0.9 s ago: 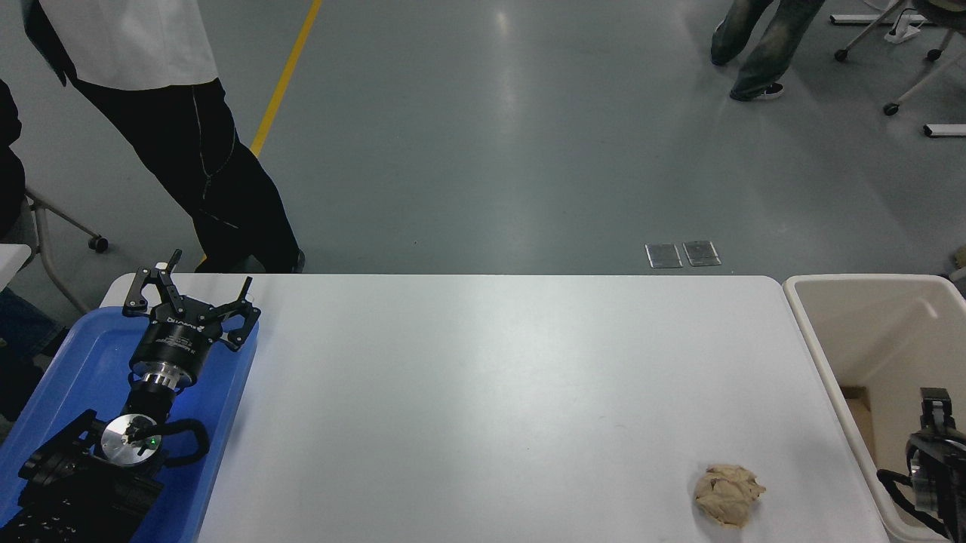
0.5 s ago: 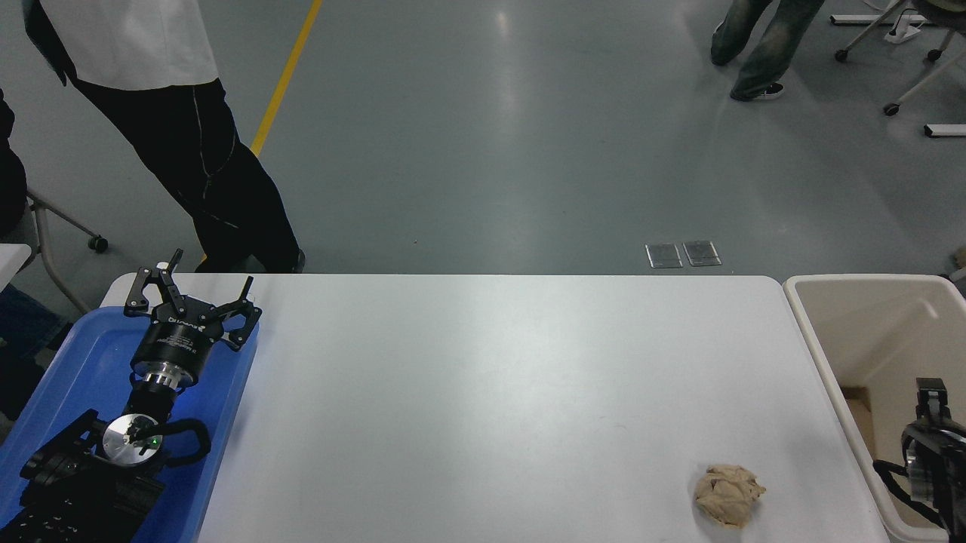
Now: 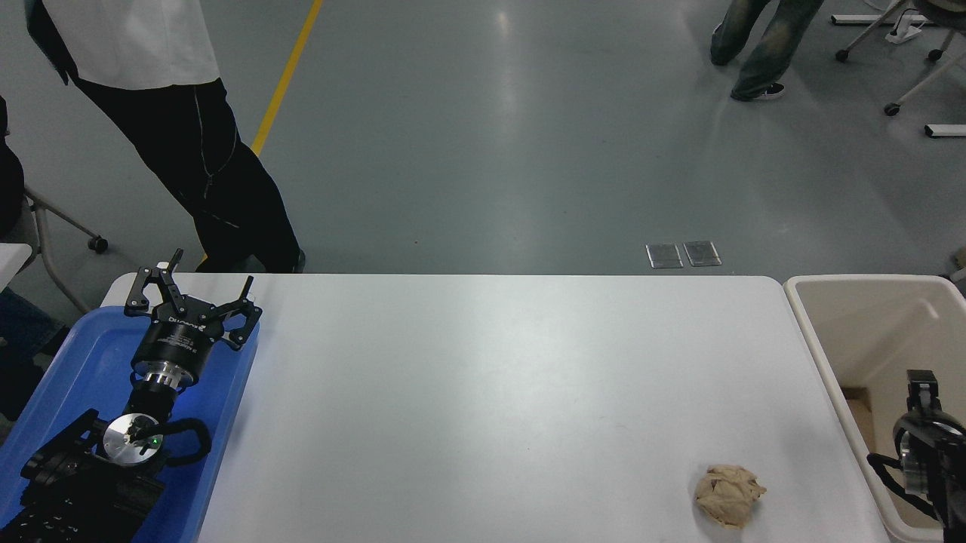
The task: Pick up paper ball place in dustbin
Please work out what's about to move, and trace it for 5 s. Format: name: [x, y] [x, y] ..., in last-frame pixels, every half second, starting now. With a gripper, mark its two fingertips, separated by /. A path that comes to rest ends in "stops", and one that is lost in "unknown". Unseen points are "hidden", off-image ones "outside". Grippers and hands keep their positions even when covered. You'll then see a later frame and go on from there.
crumpled brown paper ball: [729, 495] [729, 495] [729, 495] [729, 495] [729, 495] [729, 495] [729, 495] [729, 495] [727, 494] [719, 490] [708, 480]
robot's right gripper: [919, 391]/[923, 451] [904, 386]/[912, 445] [830, 315]/[855, 369] [711, 293]/[761, 326] [641, 320]/[709, 334] [621, 363]/[705, 373] [632, 371]/[718, 384] [735, 398]/[810, 436] [761, 489]/[826, 539] [735, 482]/[788, 538] [701, 458]/[745, 516]

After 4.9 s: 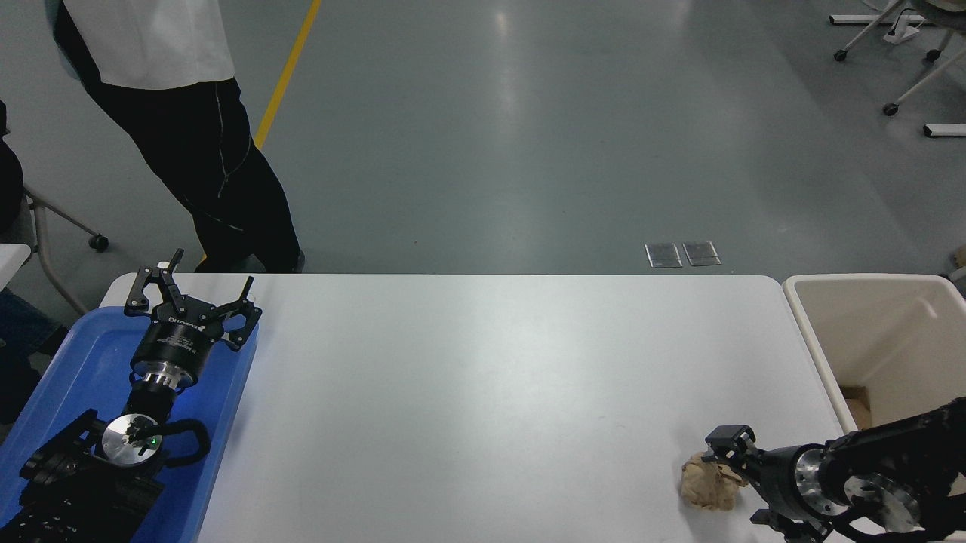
crumpled brown paper ball: [711, 481] [697, 475] [694, 469] [708, 437] [705, 356] [701, 309] [759, 300] [838, 320] [907, 368] [926, 388] hidden
robot's right gripper: [708, 461]/[753, 519] [695, 468]/[703, 479] [691, 468]/[691, 468] [716, 450]/[716, 450] [705, 347]/[705, 347] [689, 301]/[689, 301] [743, 291]/[743, 291] [838, 307]/[838, 307] [901, 360]/[901, 360] [937, 386]/[941, 392] [923, 383]/[960, 440]

